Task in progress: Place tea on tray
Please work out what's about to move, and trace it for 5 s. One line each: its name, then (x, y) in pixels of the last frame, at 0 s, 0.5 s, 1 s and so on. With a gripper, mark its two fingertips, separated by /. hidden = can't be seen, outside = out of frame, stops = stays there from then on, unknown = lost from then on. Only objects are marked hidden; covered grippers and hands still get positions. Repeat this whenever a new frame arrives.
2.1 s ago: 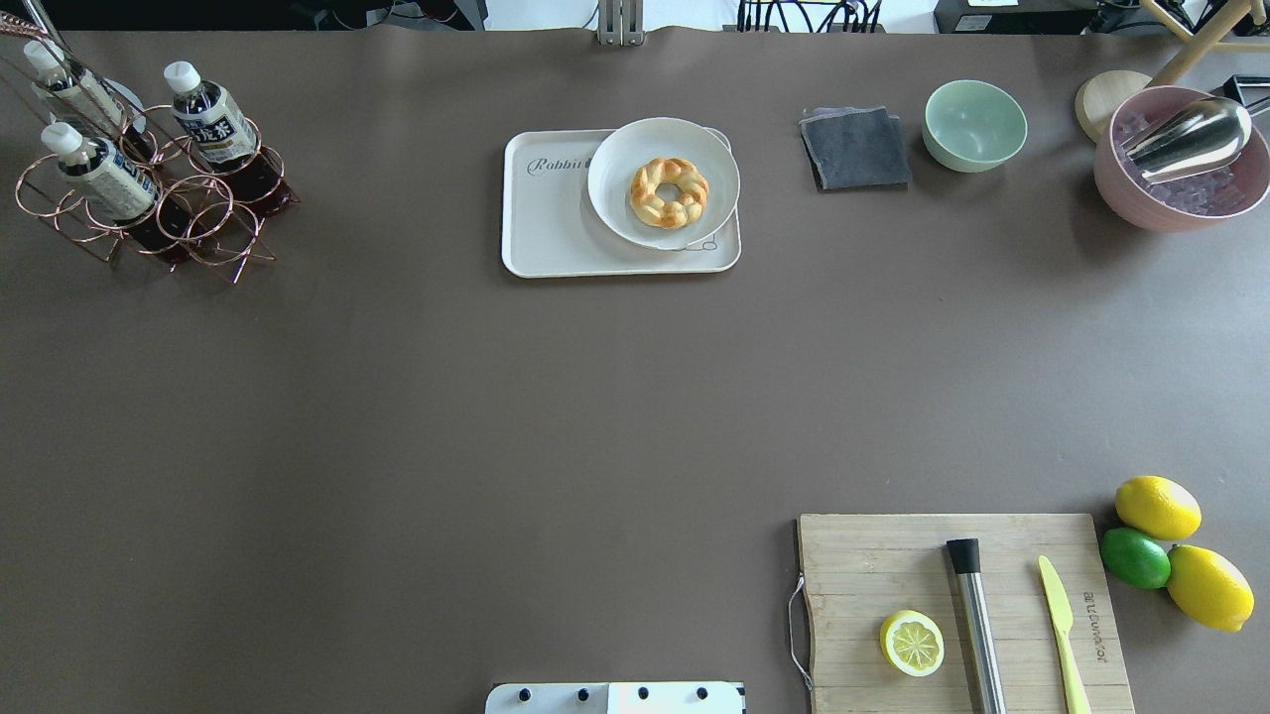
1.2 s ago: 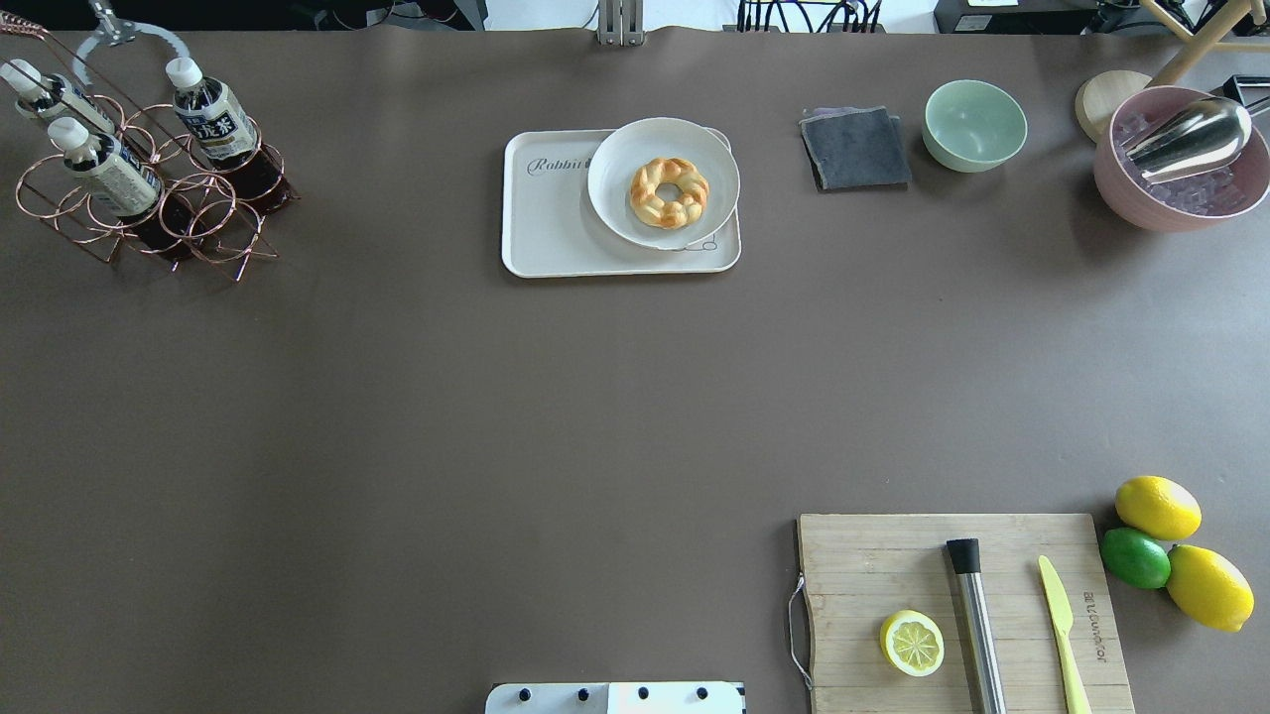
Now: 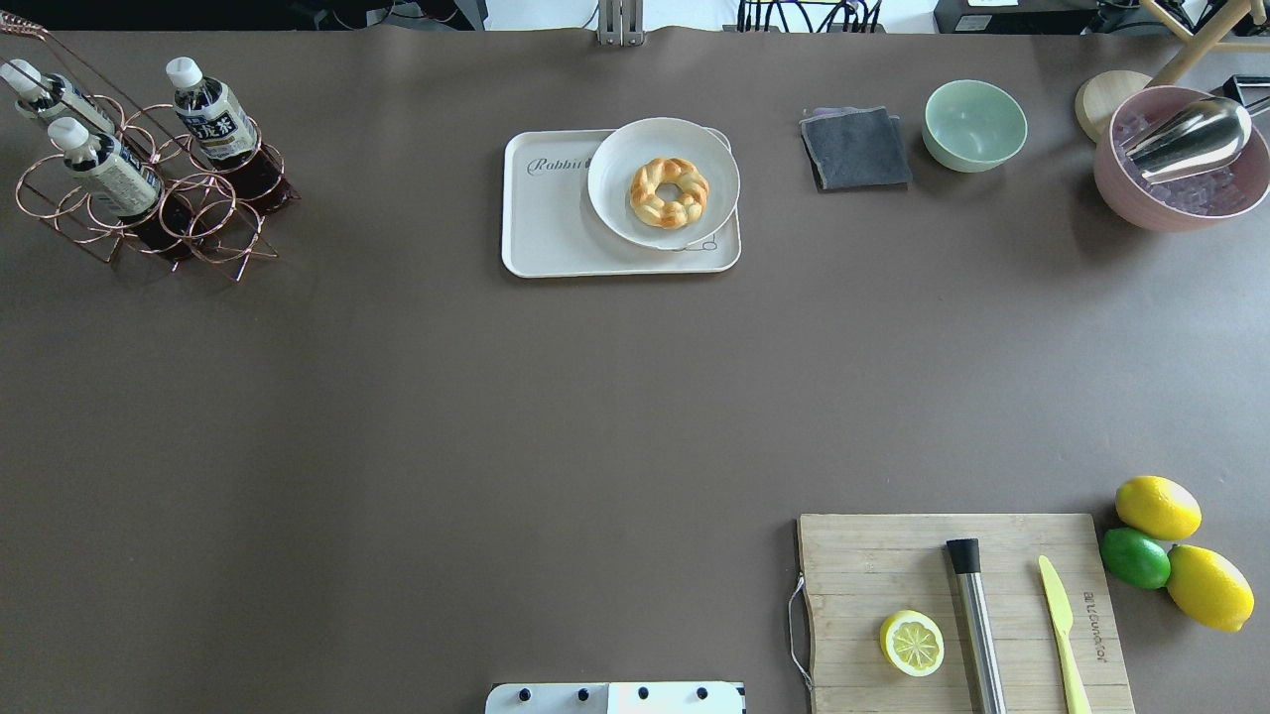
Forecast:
dark tea bottle with white cap: (127, 190) (127, 190) (127, 190) (127, 190) (127, 190) (127, 190) (127, 190) (127, 190) (127, 190) (127, 190) (100, 165)
robot's left gripper: outside outside outside outside outside outside/(15, 195) (14, 144)/(85, 166) (42, 130)/(106, 150) (55, 127)/(109, 145) (75, 128)/(106, 137) (57, 90)/(84, 98)

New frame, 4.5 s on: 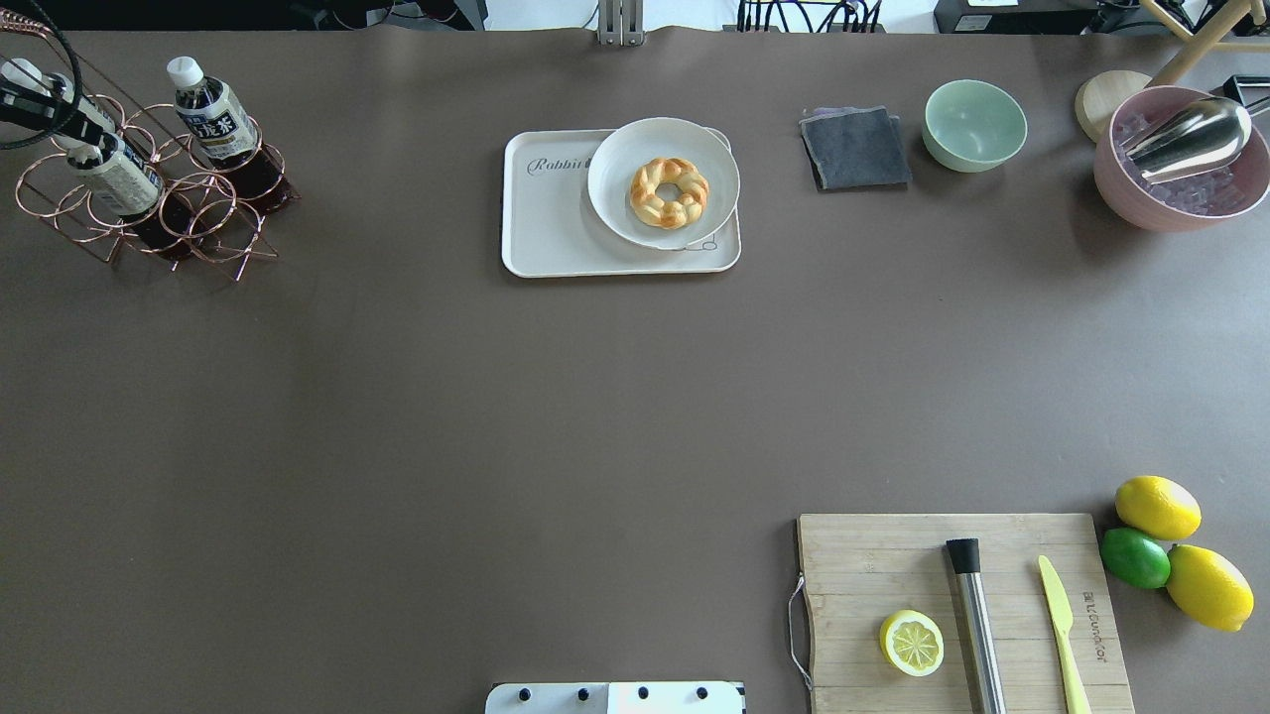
dark tea bottle with white cap: (127, 190) (99, 164) (70, 137) (87, 118) (236, 122) (341, 147) (449, 244) (567, 372) (591, 413) stops
robot's left gripper: (75, 127)/(106, 137) (55, 88)/(81, 96) outside/(24, 49) outside/(14, 18) (200, 21)/(237, 25) (369, 95)/(403, 97) (520, 241)/(553, 241) (565, 339)/(599, 341) (569, 359)/(603, 361) (561, 359)/(607, 363) (540, 350)/(624, 357)

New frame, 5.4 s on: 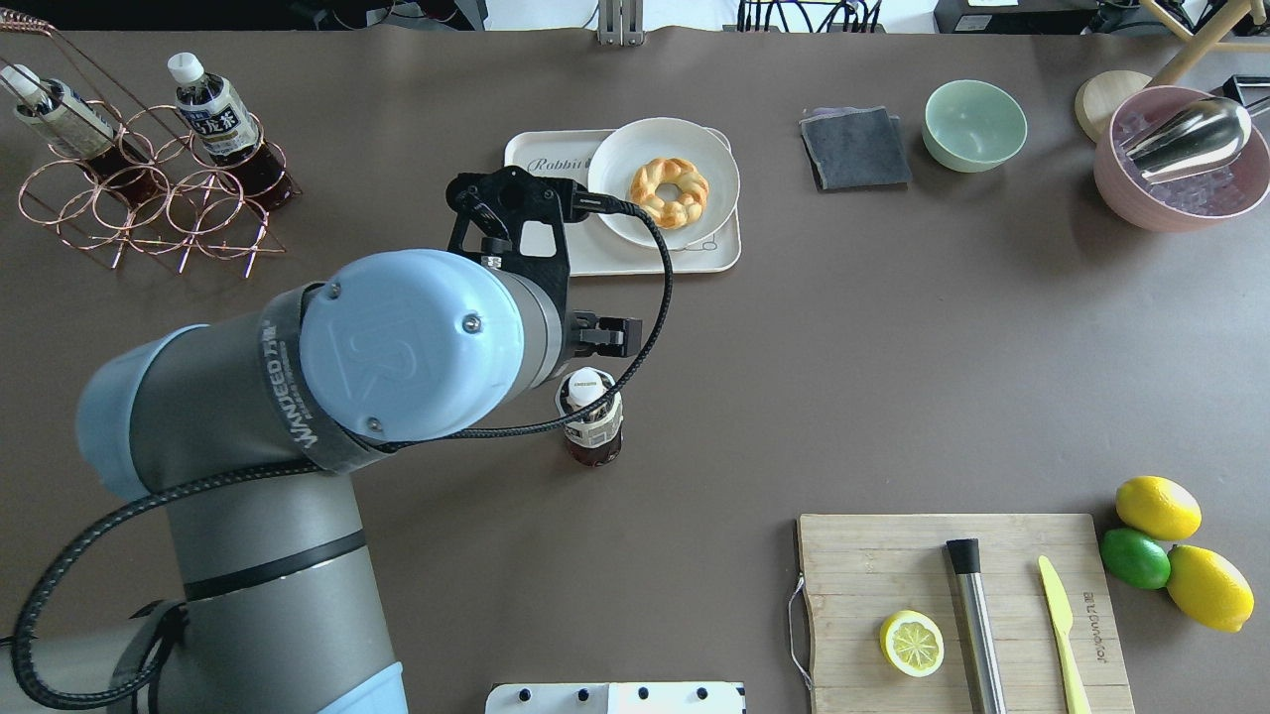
dark tea bottle with white cap: (591, 416) (591, 416) (591, 416) (591, 416) (591, 416) (587, 411) (578, 351) hidden hidden (548, 131) (548, 131)
robot's left gripper: (398, 267)/(497, 283) (218, 213)/(311, 241) (107, 206)/(185, 239) (85, 208)/(161, 242) (77, 214)/(152, 248) (76, 214)/(152, 248) (75, 214)/(151, 248) (73, 214)/(150, 247) (73, 214)/(151, 243) (74, 213)/(152, 241) outside/(77, 242)
robot's right gripper: (1084, 195)/(1167, 193) (745, 317)/(839, 327) (594, 385)/(689, 390) (548, 393)/(632, 395) (550, 389)/(620, 389) (562, 380)/(596, 380) (546, 257)/(579, 258) (517, 102)/(547, 105) (523, 86)/(550, 90) (494, 62)/(565, 75) (582, 66)/(669, 75)

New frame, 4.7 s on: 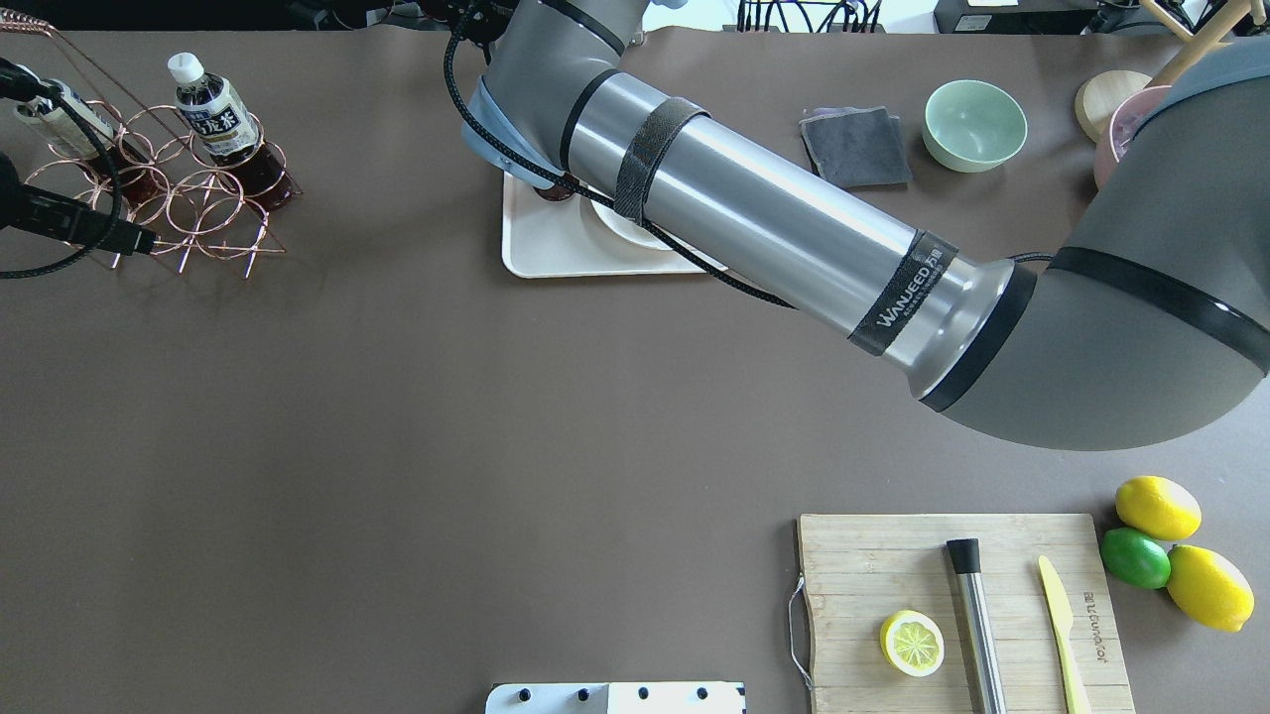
robot's left gripper: (71, 212)/(150, 241) outside/(20, 246) outside outside outside outside outside stops
robot's right gripper: (491, 54)/(573, 69) (664, 72)/(752, 77) (1034, 93)/(1115, 77) outside outside outside outside outside outside stops

